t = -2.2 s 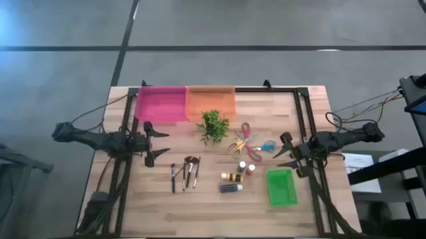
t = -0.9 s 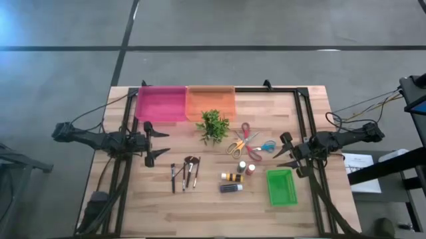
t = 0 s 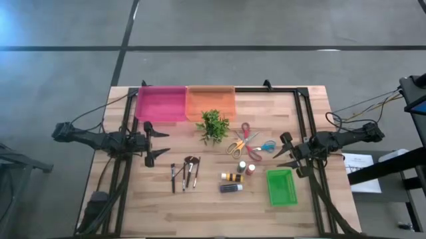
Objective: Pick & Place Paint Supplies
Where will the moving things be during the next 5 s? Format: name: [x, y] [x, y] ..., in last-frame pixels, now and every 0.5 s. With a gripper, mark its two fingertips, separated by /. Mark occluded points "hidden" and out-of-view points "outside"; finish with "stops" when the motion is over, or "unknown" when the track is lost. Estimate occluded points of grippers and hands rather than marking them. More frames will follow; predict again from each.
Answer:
robot's left gripper: [169, 136]/[170, 149] [169, 136]/[170, 149] [169, 136]/[170, 149] [169, 136]/[170, 149] [169, 136]/[170, 149] [165, 131]/[166, 144] [166, 134]/[166, 148] [155, 127]/[156, 143] [168, 131]/[169, 148] [176, 137]/[174, 154] [175, 143]/[173, 159]
robot's right gripper: [276, 166]/[273, 159] [276, 166]/[273, 159] [276, 166]/[273, 159] [276, 166]/[273, 158] [277, 165]/[273, 159] [285, 159]/[281, 151] [285, 158]/[281, 150] [285, 154]/[282, 145] [261, 160]/[258, 152] [253, 176]/[251, 168] [252, 174]/[251, 167]

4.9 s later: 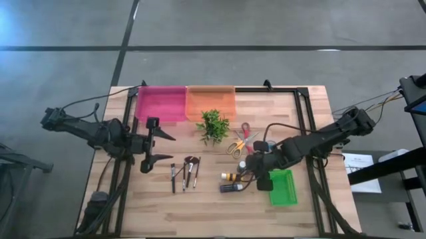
robot's left gripper: [176, 141]/[173, 158] [173, 150]/[169, 167] stops
robot's right gripper: [252, 174]/[251, 166] [253, 173]/[253, 166] [252, 171]/[252, 164] [252, 171]/[251, 164] [252, 171]/[252, 164] [253, 170]/[253, 165] [269, 177]/[269, 172] [287, 188]/[288, 183] [292, 198]/[293, 193] stops

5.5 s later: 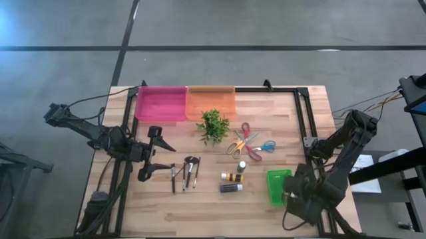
robot's right gripper: [284, 194]/[288, 180] [249, 170]/[250, 156] [243, 167]/[242, 154] [242, 169]/[241, 157] [242, 169]/[241, 159] [241, 167]/[241, 162] [247, 167]/[247, 162] [268, 171]/[268, 166] [280, 175]/[281, 170] [286, 180]/[288, 175] [286, 182]/[287, 178]

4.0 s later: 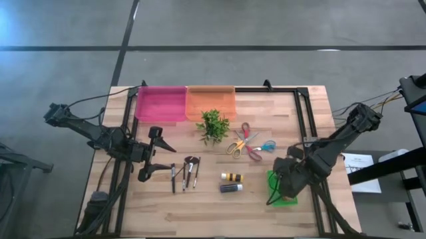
robot's right gripper: [280, 175]/[281, 170] [286, 180]/[288, 175] [286, 182]/[287, 178] [285, 185]/[287, 176] [284, 185]/[287, 175] [266, 191]/[265, 177] [248, 202]/[247, 189] [240, 196]/[240, 184] [240, 197]/[239, 186] [238, 194]/[238, 183] [238, 194]/[237, 183]

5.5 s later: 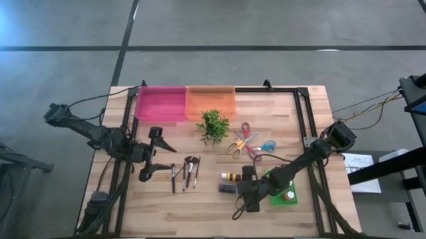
dark blue paint bottle: [230, 189] [230, 189] [228, 191] [226, 193] [216, 186] [205, 176] [204, 174] [207, 175] stops
robot's left gripper: [177, 152]/[173, 169] [177, 152]/[173, 169] [177, 153]/[173, 169] [177, 153]/[173, 169] [184, 164]/[178, 180] [203, 173]/[196, 188] [204, 169]/[198, 183] [202, 177]/[194, 191] [202, 182]/[192, 195] stops
robot's right gripper: [238, 196]/[237, 185] [238, 197]/[237, 186] [237, 196]/[236, 186] [236, 194]/[235, 189] [220, 188]/[219, 183] [212, 177]/[211, 171] [216, 175]/[215, 170] [220, 175]/[220, 169] [219, 175]/[219, 169] [218, 175]/[218, 170] [217, 177]/[216, 172]

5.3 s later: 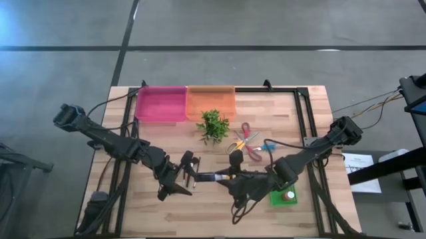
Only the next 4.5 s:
dark blue paint bottle: [209, 177] [208, 177] [224, 179] [250, 172] hidden hidden hidden hidden hidden hidden
robot's right gripper: [217, 179]/[216, 173] [215, 179]/[214, 173] [230, 182]/[229, 176] [253, 172]/[252, 167] [268, 172]/[268, 167] [278, 172]/[279, 167] [280, 176]/[281, 171] [278, 180]/[279, 175] [279, 184]/[279, 179] [275, 190]/[275, 185]

